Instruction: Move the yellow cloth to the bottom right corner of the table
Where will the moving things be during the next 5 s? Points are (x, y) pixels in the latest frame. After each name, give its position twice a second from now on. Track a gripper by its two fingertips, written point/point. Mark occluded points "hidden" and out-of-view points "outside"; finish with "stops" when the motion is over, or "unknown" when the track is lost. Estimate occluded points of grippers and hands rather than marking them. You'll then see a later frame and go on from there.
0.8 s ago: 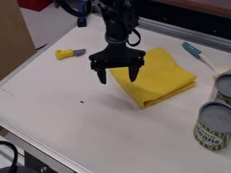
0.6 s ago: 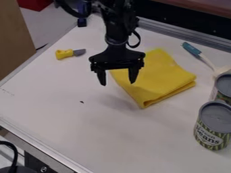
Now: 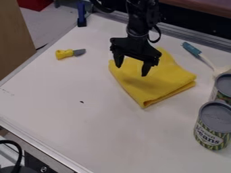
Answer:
yellow cloth: (152, 76) (152, 76) (152, 76) (147, 80) (140, 88) (132, 98) (127, 114) (130, 132) (124, 139) (116, 146) (107, 146)
black robot gripper: (119, 68)/(144, 76) (138, 66)/(149, 70) (150, 76)/(155, 77) (150, 84)/(154, 85) (144, 92)/(148, 92) (137, 102)/(141, 102) (133, 119)/(138, 119) (136, 139)/(142, 139) (131, 148)/(137, 148) (125, 154)/(131, 154) (111, 140)/(126, 137)

